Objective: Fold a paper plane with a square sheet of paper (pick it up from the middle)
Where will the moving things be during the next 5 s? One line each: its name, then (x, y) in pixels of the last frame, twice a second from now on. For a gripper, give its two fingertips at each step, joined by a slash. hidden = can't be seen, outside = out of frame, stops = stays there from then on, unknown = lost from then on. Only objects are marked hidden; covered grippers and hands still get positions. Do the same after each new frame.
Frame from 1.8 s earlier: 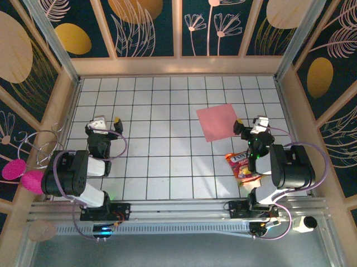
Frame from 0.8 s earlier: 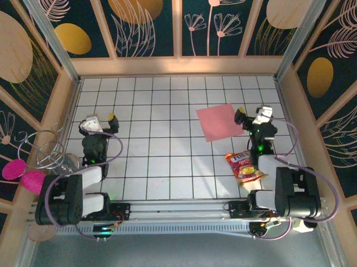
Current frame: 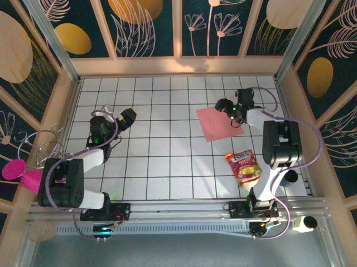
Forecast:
pink square paper sheet: (219, 122) (218, 123) (191, 135) (180, 139) (180, 139) (178, 140) (173, 144) (173, 144) (172, 143) (170, 142) (168, 141)
robot's left gripper: (124, 118)/(134, 110) (136, 122)/(146, 115) (142, 127)/(150, 120) (155, 137)/(163, 131) (169, 144)/(178, 138) (163, 146)/(173, 141) (163, 142)/(174, 136) (162, 141)/(174, 135) (161, 143)/(173, 136) (161, 143)/(171, 137) (162, 143)/(168, 139)
robot's right gripper: (218, 106)/(230, 114) (214, 110)/(226, 119) (179, 123)/(190, 133) (182, 117)/(191, 123) (184, 118)/(192, 121) (183, 123)/(191, 127) (184, 127)/(192, 131) (181, 140)/(188, 142) (181, 139)/(186, 142) (177, 139)/(180, 141) (174, 140)/(176, 142)

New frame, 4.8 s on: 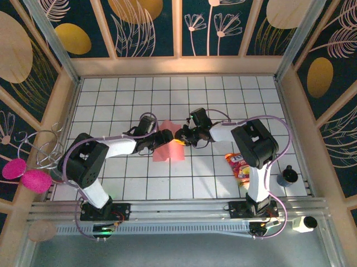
pink square paper sheet: (169, 141) (167, 141) (177, 122) (180, 124) (178, 127) (181, 126) (181, 126) (180, 124) (189, 124) (183, 127) (175, 131)
robot's left gripper: (161, 143)/(171, 138) (160, 139)/(164, 138) (173, 120)/(175, 119) (174, 123)/(176, 121) (173, 127)/(174, 125) (169, 132)/(175, 126) (155, 126)/(165, 119) (152, 128)/(162, 121) (159, 137)/(166, 132) (154, 136)/(162, 131) (154, 136)/(163, 130)
robot's right gripper: (174, 139)/(176, 141) (184, 129)/(188, 133) (186, 118)/(191, 123) (184, 119)/(187, 123) (186, 122)/(187, 123) (187, 122)/(187, 122) (187, 113)/(187, 113) (182, 114)/(182, 114) (192, 112)/(192, 113) (176, 118)/(176, 118) (179, 124)/(179, 124)

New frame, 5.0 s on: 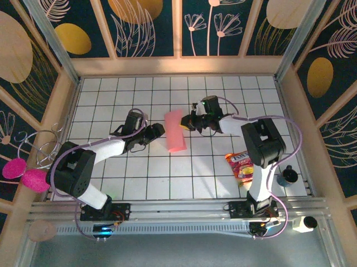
robot's left gripper: (154, 136)/(163, 130) (158, 138)/(167, 132) (161, 136)/(169, 132) (161, 136)/(166, 134) (161, 137)/(167, 135) stops
robot's right gripper: (179, 124)/(179, 124) (177, 126)/(177, 126) (175, 125)/(175, 125) (179, 125)/(182, 128) (189, 119)/(193, 122) (191, 120)/(195, 123) (191, 121)/(195, 123) (191, 121)/(194, 123) (190, 121)/(194, 124) (179, 126)/(181, 126) (176, 130)/(176, 130)

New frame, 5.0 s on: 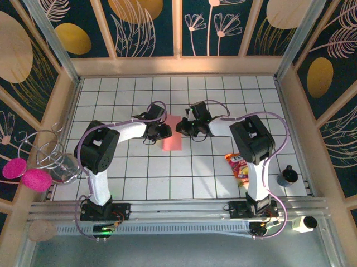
robot's left gripper: (160, 139)/(168, 137) (160, 138)/(168, 136) (155, 126)/(164, 124) (170, 134)/(174, 133) (173, 136)/(175, 135) (173, 136)/(173, 136) (168, 138)/(169, 138) (161, 134)/(162, 134) (169, 138)/(170, 138) (156, 134)/(157, 133) (171, 130)/(172, 130)
robot's right gripper: (176, 130)/(176, 130) (177, 133)/(177, 133) (177, 134)/(177, 134) (177, 136)/(177, 136) stops

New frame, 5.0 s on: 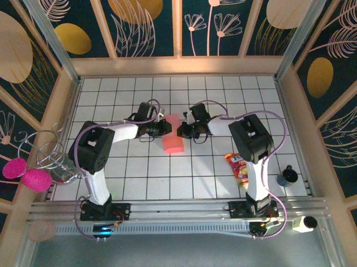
robot's left gripper: (171, 130)/(172, 130) (165, 131)/(166, 130) (163, 126)/(164, 125) (172, 126)/(174, 126) (168, 126)/(169, 126) (157, 120)/(158, 119) (166, 122)/(167, 122) (155, 115)/(156, 115) (168, 134)/(170, 133) (168, 143)/(169, 142) (170, 136)/(172, 135)

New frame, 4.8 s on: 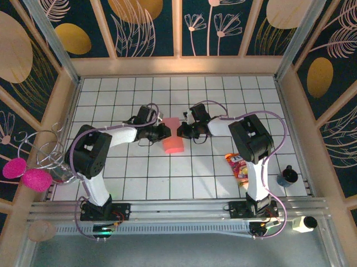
robot's left gripper: (170, 136)/(171, 135) (168, 141)/(170, 141) (158, 145)/(160, 144) (171, 146)/(172, 145) (160, 152)/(161, 152) (169, 141)/(170, 141) (165, 146)/(166, 146) (167, 145)/(169, 145) (166, 151)/(167, 150) (161, 147)/(164, 147) (167, 131)/(173, 129)

